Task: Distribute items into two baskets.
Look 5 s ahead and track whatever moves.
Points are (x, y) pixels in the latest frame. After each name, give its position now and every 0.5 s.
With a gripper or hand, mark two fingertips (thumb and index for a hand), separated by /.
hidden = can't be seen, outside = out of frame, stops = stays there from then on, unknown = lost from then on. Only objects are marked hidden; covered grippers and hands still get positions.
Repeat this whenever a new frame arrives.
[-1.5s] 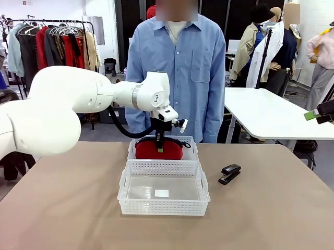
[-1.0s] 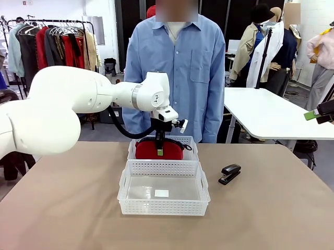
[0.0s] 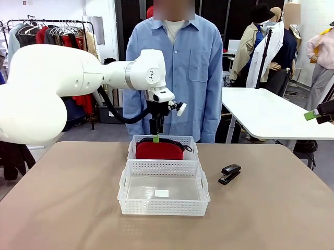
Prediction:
hand on the right: outside outside outside outside outside outside outside outside outside (196, 136)/(200, 140) (196, 116)/(200, 120)
robot's left gripper: (157, 142)/(162, 133) (156, 142)/(162, 133) (156, 142)/(162, 133) (156, 142)/(162, 133) (156, 138)/(160, 129) (134, 113)/(134, 105) (98, 110)/(95, 102) (74, 112)/(69, 106) (65, 112)/(61, 106) (61, 113)/(59, 108) (59, 117)/(62, 110)

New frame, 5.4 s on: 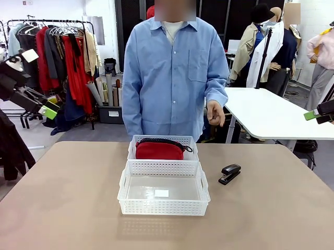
hand on the right: (210, 119)/(221, 126) (209, 130)/(224, 139) (208, 133)/(225, 142) (207, 133)/(224, 143) (208, 133)/(224, 143) (208, 133)/(224, 143) (210, 135)/(225, 146) (211, 136)/(226, 148) stops
robot's right gripper: (315, 122)/(304, 117) (315, 122)/(304, 117) (315, 122)/(304, 117) (315, 122)/(304, 117) (315, 123)/(304, 118) (292, 125)/(283, 122) (276, 131)/(268, 128) (265, 136)/(252, 132) (261, 144)/(242, 139) (257, 148)/(236, 141) (257, 153)/(234, 147)

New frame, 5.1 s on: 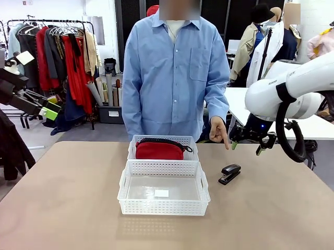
hand on the right: (211, 137)/(228, 149) (211, 137)/(228, 149) (211, 137)/(228, 149) (211, 137)/(228, 149) (211, 137)/(228, 148) (210, 139)/(226, 149) (209, 138)/(226, 149) (209, 138)/(224, 149) (210, 138)/(225, 149) (210, 137)/(225, 150) (208, 137)/(220, 150)
robot's right gripper: (256, 154)/(234, 148) (253, 156)/(231, 150) (250, 161)/(228, 155) (250, 166)/(227, 160) (247, 171)/(225, 165) (245, 174)/(224, 168) (245, 175)/(223, 169) (245, 175)/(223, 169) (245, 176)/(223, 170) (244, 177)/(223, 171) (241, 178)/(224, 173)

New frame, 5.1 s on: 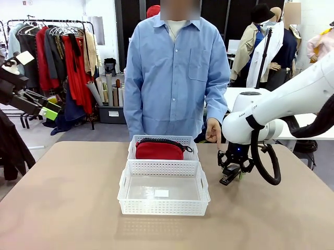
black stapler: (230, 174) (231, 175) (231, 175) (232, 176) (234, 170) (237, 165) (248, 154) (259, 141) (260, 131) (259, 127) (259, 126)
hand on the right: (207, 137)/(219, 149) (195, 139)/(197, 142) outside outside outside outside outside outside outside outside outside
robot's right gripper: (240, 178)/(225, 174) (238, 178)/(227, 175) (237, 178)/(227, 176) (236, 178)/(228, 176) (237, 178)/(229, 176) (235, 173)/(227, 171) (252, 157)/(243, 157) (264, 136)/(257, 138) (262, 131)/(255, 132) (260, 127)/(254, 128) (260, 128)/(253, 129)

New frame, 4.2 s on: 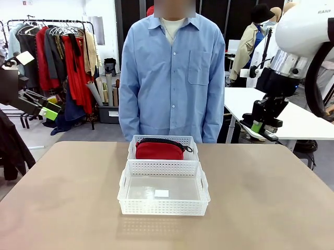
black stapler: (260, 128) (259, 126) (259, 125) (258, 124) (258, 124) (258, 124) (255, 125) (241, 136) (225, 146) (206, 153) (185, 162)
hand on the left: outside outside outside (160, 114)/(158, 120) (163, 125)/(159, 140) (163, 132)/(158, 150) (159, 131)/(156, 149) (159, 132)/(155, 150) (158, 133)/(155, 151) (161, 135)/(156, 152) (160, 136)/(155, 153)
robot's right gripper: (262, 129)/(255, 130) (259, 128)/(253, 129) (260, 127)/(254, 128) (260, 127)/(254, 128) (260, 127)/(254, 128) (260, 127)/(254, 128) (258, 128)/(252, 129) (243, 138)/(238, 142) (226, 149)/(222, 155) (207, 153)/(204, 160) (184, 164)/(184, 172)

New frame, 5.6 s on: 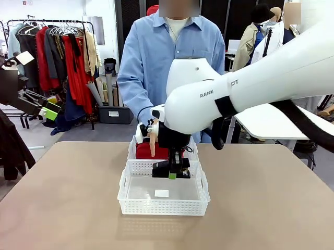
black stapler: (171, 169) (167, 177) (167, 182) (167, 188) (168, 192) stops
hand on the left: (158, 139)/(153, 156) (157, 138)/(152, 155) (155, 133)/(151, 149) (152, 121)/(154, 127) outside outside outside outside outside outside outside
robot's right gripper: (171, 170)/(171, 178) (165, 179)/(166, 186) (166, 184)/(167, 191) (167, 190)/(167, 198) (167, 193)/(167, 201) (167, 189)/(168, 201) (168, 175)/(169, 193) (171, 167)/(172, 185) (171, 169)/(172, 187) (171, 169)/(172, 187) (175, 165)/(174, 182)

